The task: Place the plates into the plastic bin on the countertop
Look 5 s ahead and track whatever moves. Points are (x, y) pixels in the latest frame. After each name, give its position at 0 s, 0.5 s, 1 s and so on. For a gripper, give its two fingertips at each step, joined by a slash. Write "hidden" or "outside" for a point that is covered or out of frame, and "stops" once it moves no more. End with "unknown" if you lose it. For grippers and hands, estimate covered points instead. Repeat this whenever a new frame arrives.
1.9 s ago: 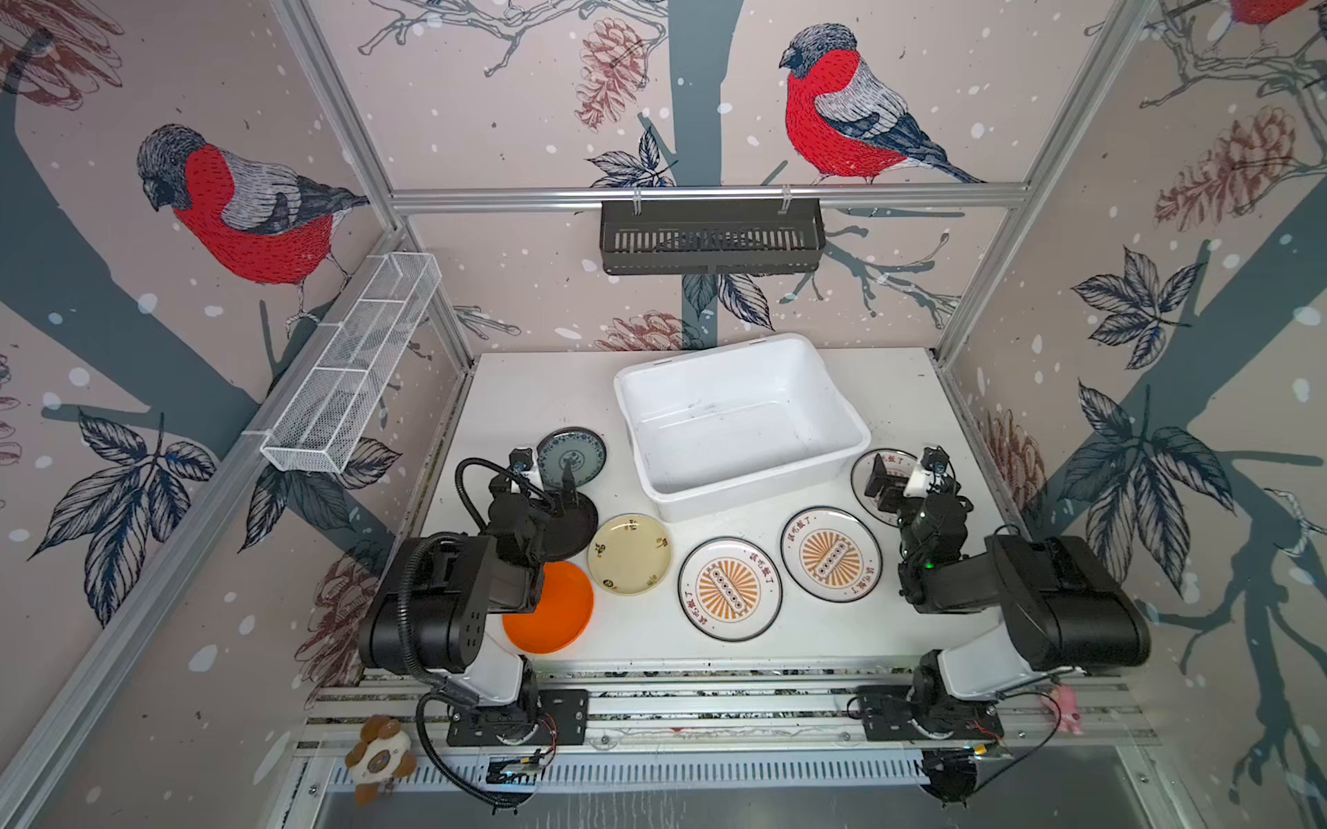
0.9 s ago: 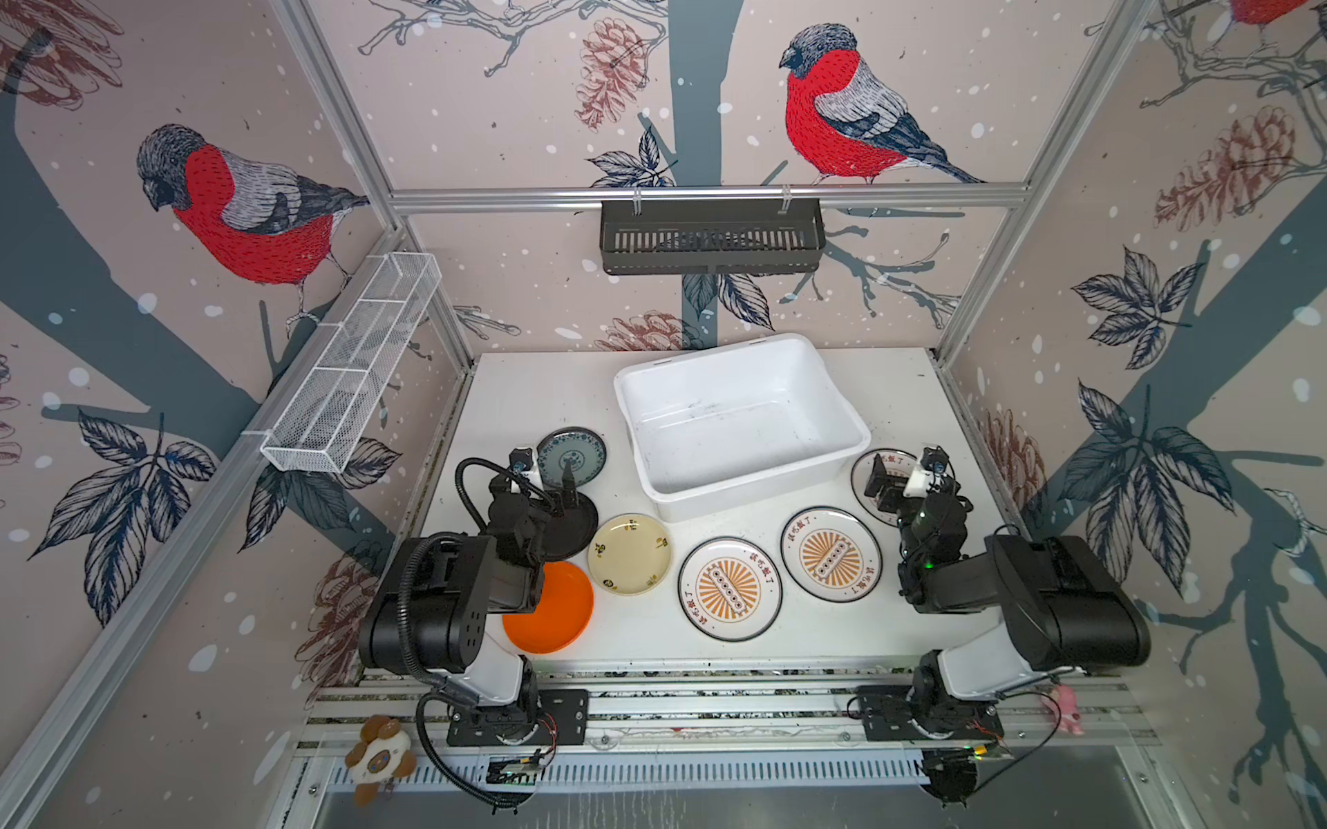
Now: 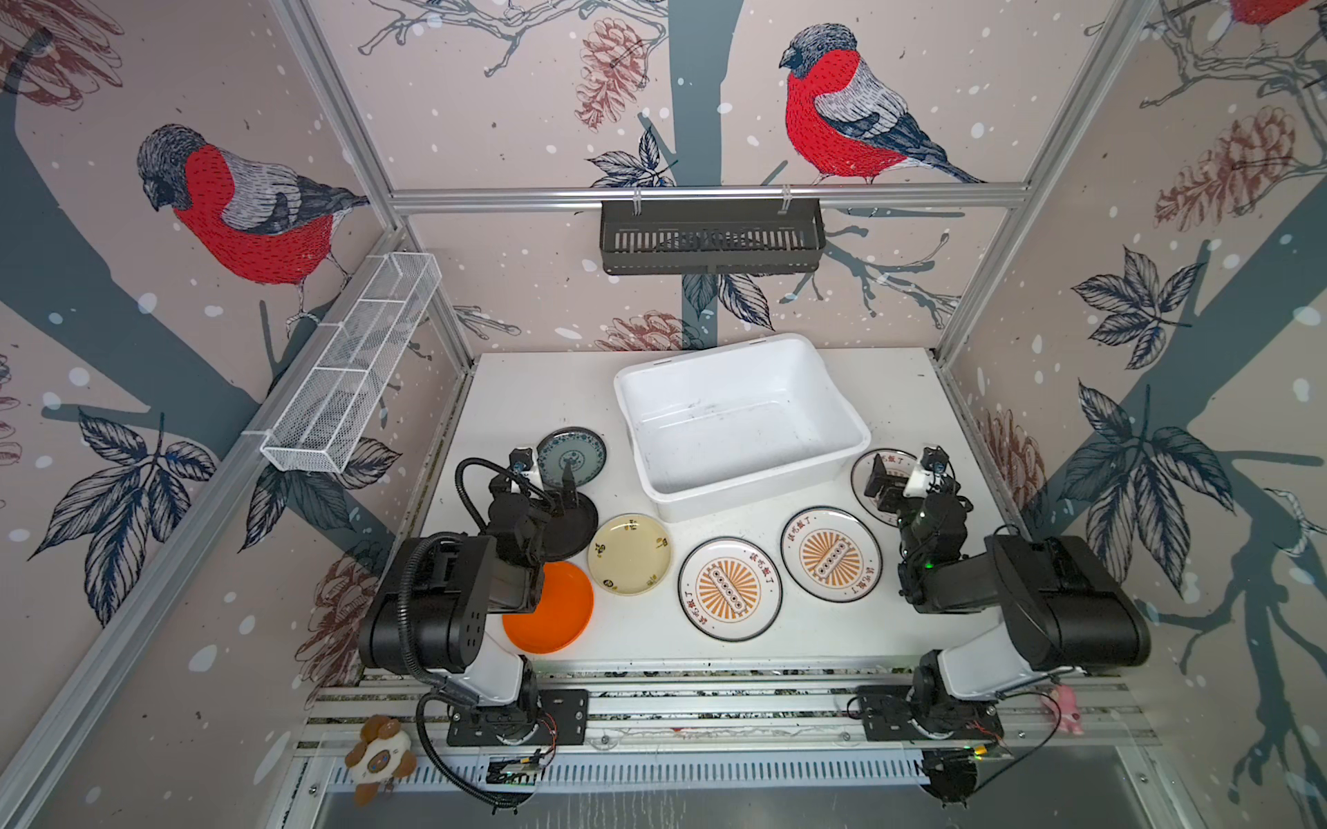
white plate with orange sunburst: (896, 487) (896, 487) (896, 487) (896, 487) (896, 487) (896, 487) (895, 485) (894, 483) (895, 482) (908, 478) (924, 471)
robot's left gripper: (516, 464)/(567, 462) (508, 459)/(560, 455) (500, 429)/(553, 428) (505, 411)/(558, 413) (522, 398)/(574, 402) (538, 398)/(587, 406) (545, 401)/(592, 410) stops
robot's right gripper: (879, 455)/(929, 463) (899, 435)/(951, 449) (923, 439)/(962, 473) (927, 489)/(955, 526) (920, 510)/(937, 542) (915, 506)/(925, 530) (915, 505)/(920, 520) (918, 511)/(920, 518) (923, 515)/(923, 518) (929, 513)/(929, 514) (961, 494)/(961, 495)

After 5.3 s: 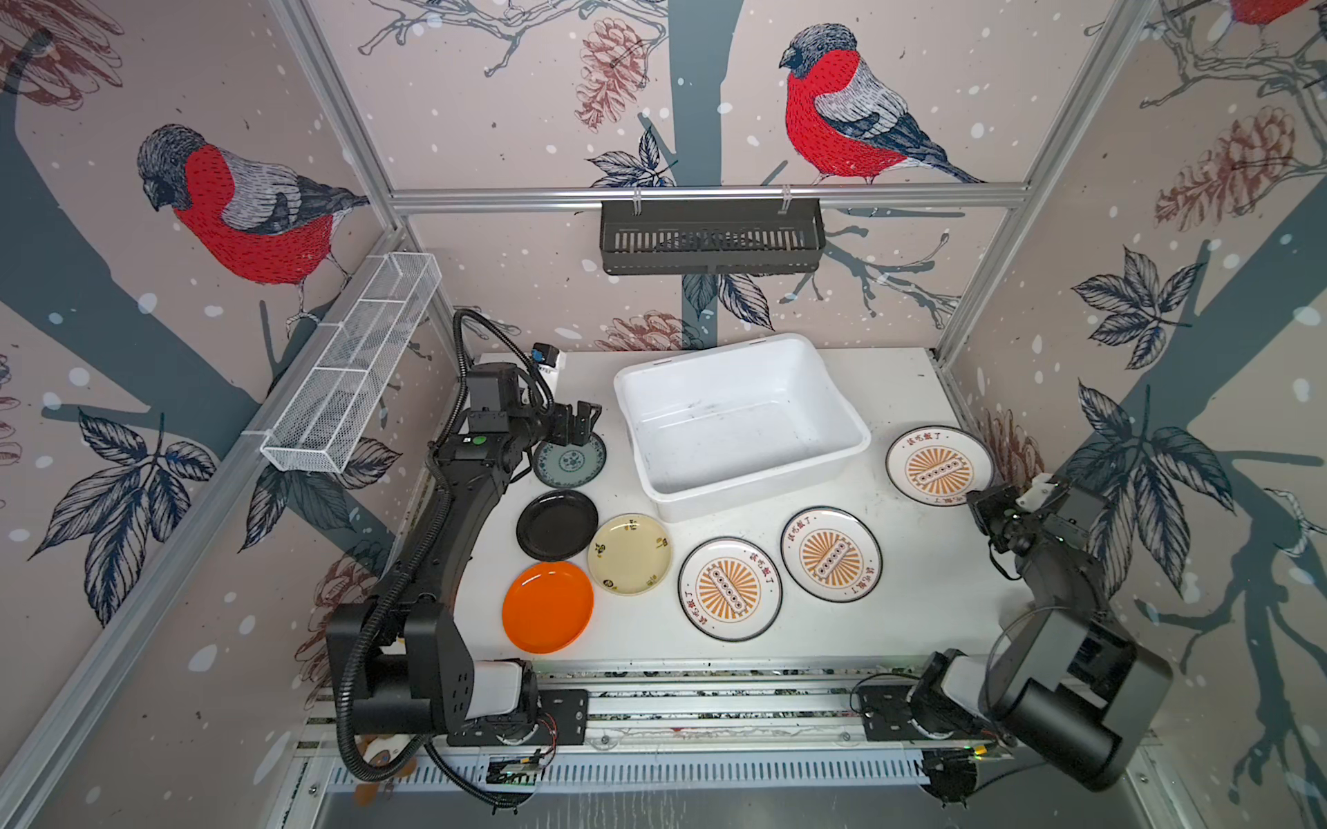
white plate with orange sunburst: (939, 464) (957, 456) (965, 422) (887, 374) (764, 395) (709, 421) (690, 439) (685, 451) stops
robot's left gripper: (554, 398)/(599, 408) (555, 393)/(600, 403) (556, 385)/(601, 395) (555, 370)/(600, 381) stops
robot's right gripper: (973, 491)/(973, 493) (992, 483)/(993, 485) (1011, 455)/(1011, 457) (927, 390)/(927, 391) (793, 399)/(794, 399) (742, 416)/(743, 416) (727, 429)/(728, 430) (721, 441)/(722, 441) (720, 445)/(725, 447) (720, 442)/(731, 448) (729, 422)/(745, 429)

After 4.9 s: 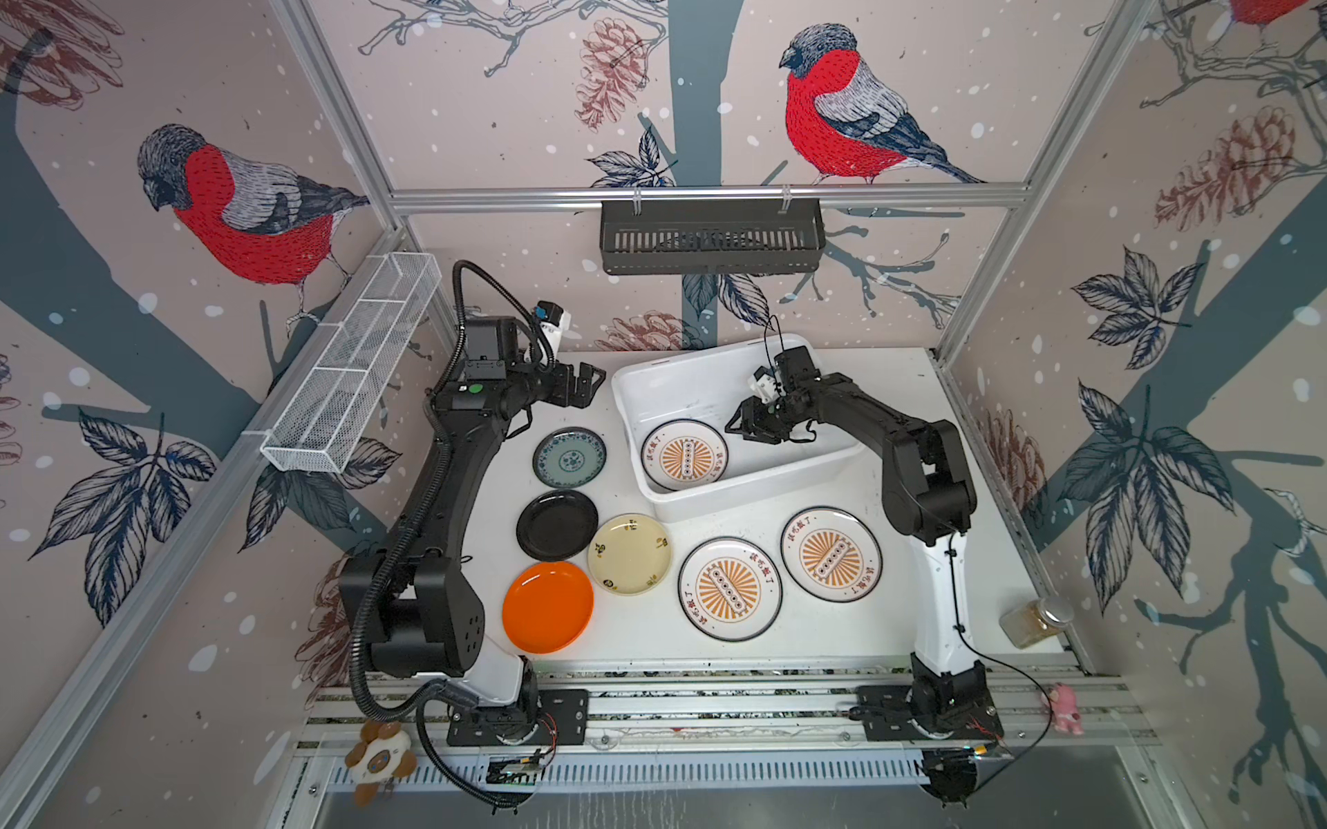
white plate with orange sunburst: (831, 553) (831, 553) (831, 553) (831, 553) (831, 553) (831, 553) (831, 553) (831, 553) (830, 550) (831, 541) (836, 526)
robot's left gripper: (559, 363)/(604, 374) (559, 359)/(604, 371) (559, 351)/(604, 364) (584, 363)/(626, 379) (601, 373)/(639, 390) (606, 383)/(642, 399) (607, 386)/(643, 402) (608, 390)/(644, 405) (610, 391)/(645, 406) (610, 388)/(645, 405) (610, 379)/(645, 397)
robot's right gripper: (728, 425)/(743, 432) (738, 394)/(756, 400) (800, 387)/(820, 393) (864, 488)/(884, 500) (877, 535)/(893, 557) (873, 552)/(886, 573) (868, 557)/(877, 571) (870, 559)/(875, 567) (871, 561)/(873, 565) (874, 555)/(875, 557) (880, 539)/(881, 540)

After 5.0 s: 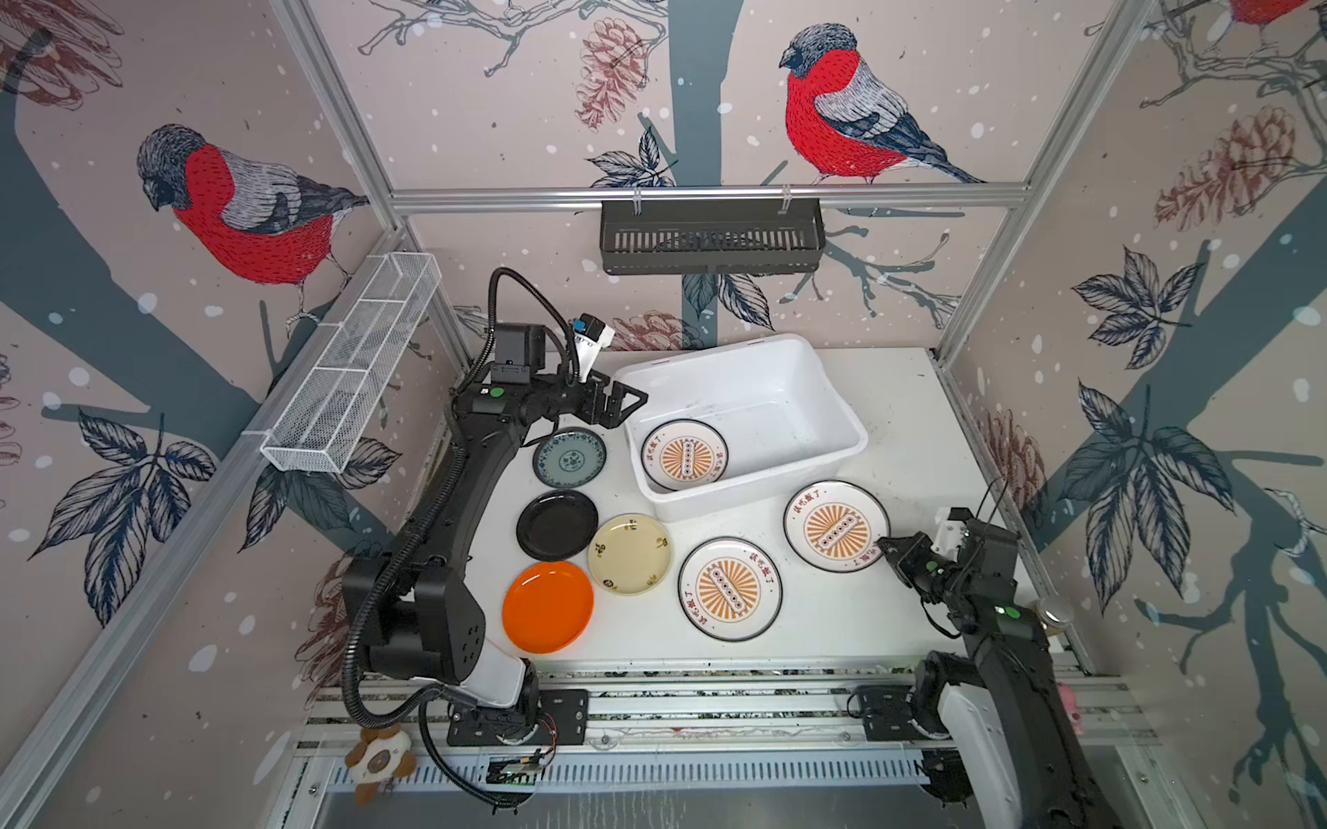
white plate with orange sunburst: (836, 526) (836, 531) (829, 538) (813, 531) (786, 476) (750, 419) (727, 403) (715, 404) (703, 423) (697, 441) (695, 447)
robot's left gripper: (610, 379)/(645, 397) (609, 374)/(645, 392) (609, 367)/(645, 385) (609, 358)/(645, 376) (607, 354)/(644, 372) (600, 350)/(640, 366) (578, 332)/(625, 345) (558, 331)/(608, 343) (559, 324)/(609, 335) stops
robot's right gripper: (880, 539)/(881, 540) (880, 541)/(881, 542) (876, 543)/(877, 544) (861, 535)/(862, 536) (841, 471)/(842, 471) (790, 400)/(791, 401) (765, 394)/(766, 394) (752, 386)/(753, 387) (738, 403)/(739, 404) (731, 422)/(732, 423) (730, 431)/(733, 432)

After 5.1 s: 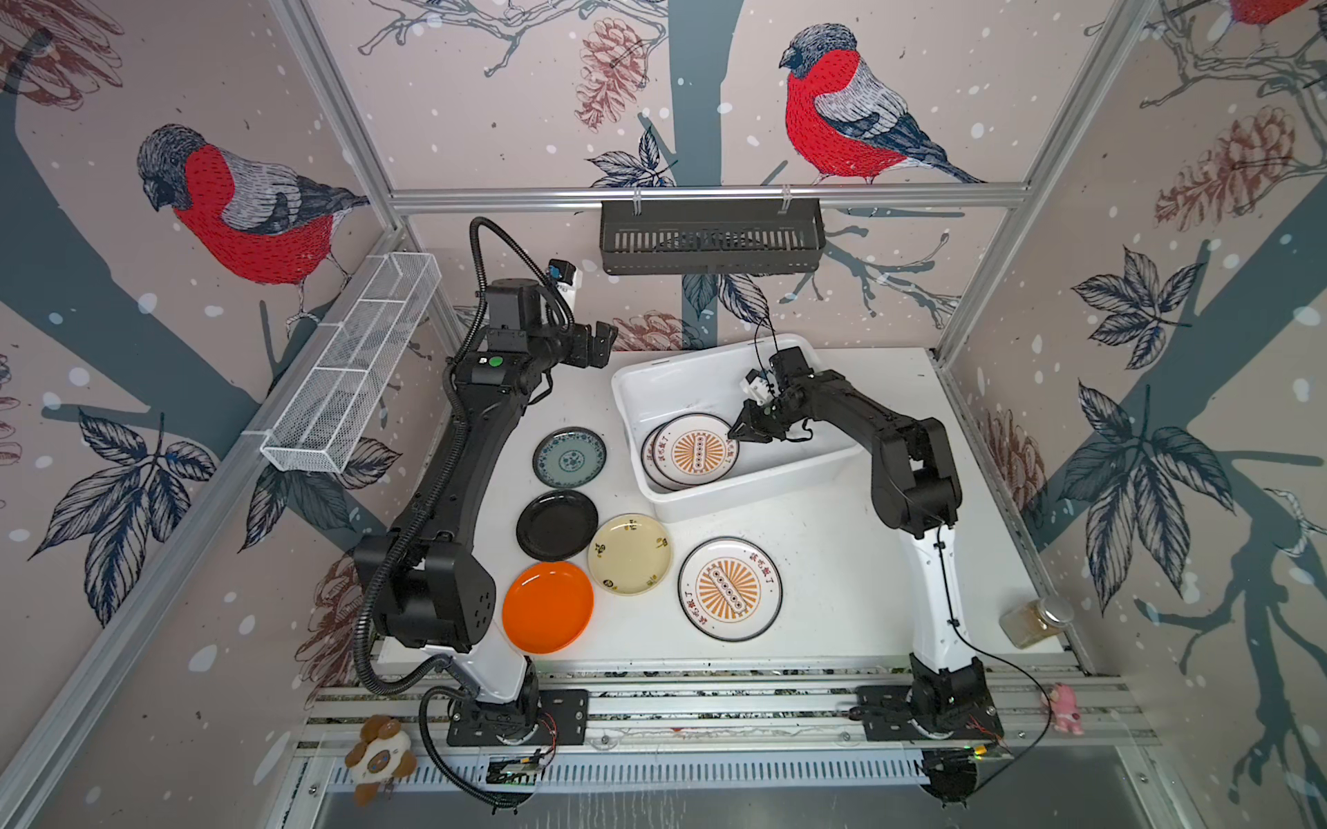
robot's left gripper: (566, 320)/(615, 330) (566, 320)/(615, 330) (569, 323)/(617, 333) (569, 324)/(617, 334) (564, 316)/(613, 328) (563, 324)/(612, 335) (569, 367)/(617, 379) (594, 381)/(635, 397) (602, 389)/(640, 405) stops
robot's right gripper: (729, 432)/(734, 433) (724, 429)/(733, 432) (720, 433)/(730, 436) (735, 397)/(747, 400) (765, 395)/(779, 397) (777, 487)/(792, 487) (766, 548)/(785, 550) (783, 571)/(800, 578) (782, 580)/(796, 586) (775, 586)/(787, 592) (769, 583)/(779, 587)

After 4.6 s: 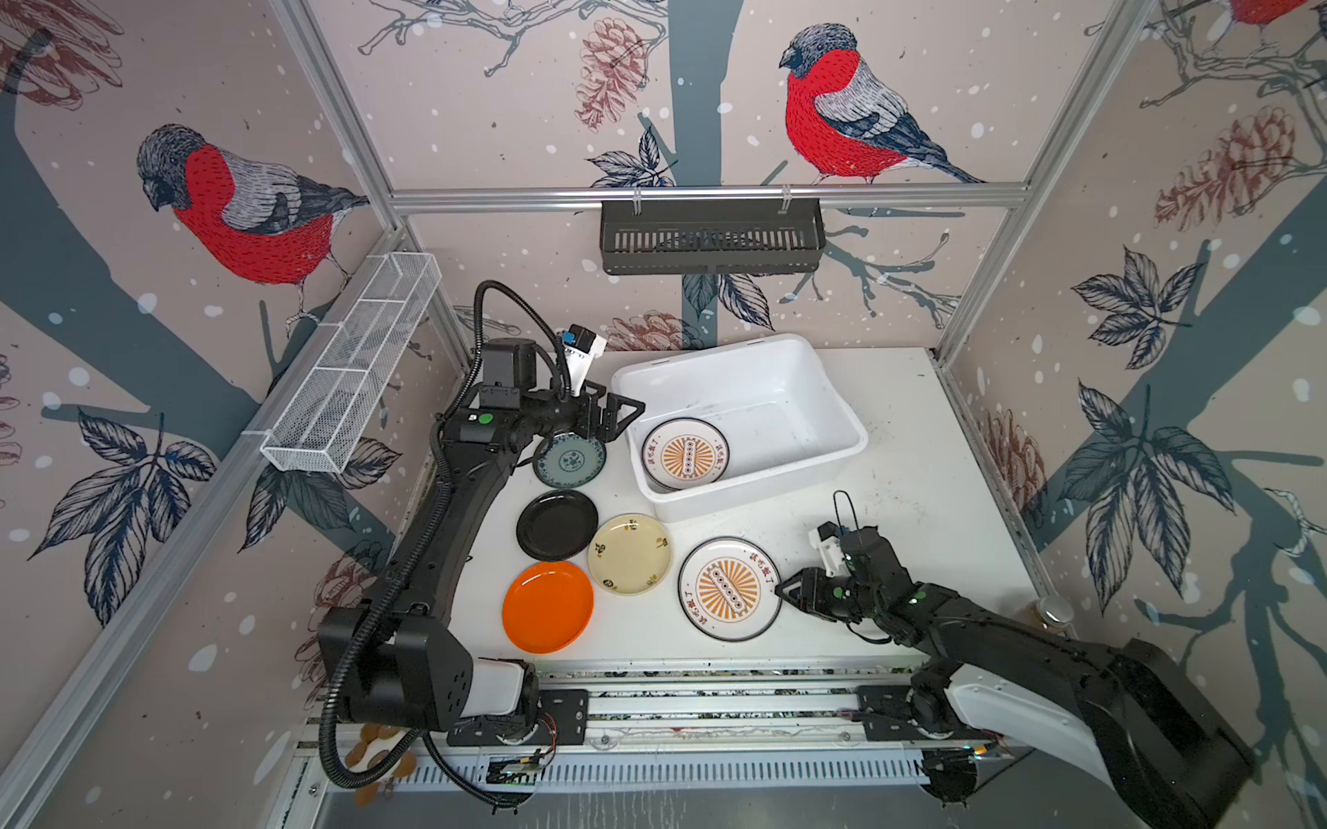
white plate with orange sunburst: (730, 589) (730, 589) (730, 589) (731, 589) (733, 589) (739, 584) (740, 582) (734, 576) (720, 534) (714, 469) (717, 412)
robot's left gripper: (606, 389)/(643, 406) (607, 393)/(643, 410) (608, 397)/(644, 414) (609, 396)/(644, 413) (610, 396)/(645, 412) (610, 395)/(645, 411) (610, 391)/(645, 408) (605, 382)/(642, 398) (596, 375)/(636, 390) (584, 359)/(628, 374) (569, 339)/(617, 355)
robot's right gripper: (775, 586)/(786, 591) (769, 582)/(778, 587) (765, 581)/(773, 584) (770, 582)/(774, 584) (774, 582)/(776, 583) (781, 574)/(782, 574) (784, 574)/(784, 574) (779, 563)/(780, 563) (769, 527)/(770, 527) (759, 454)/(760, 455) (764, 393)/(765, 394)

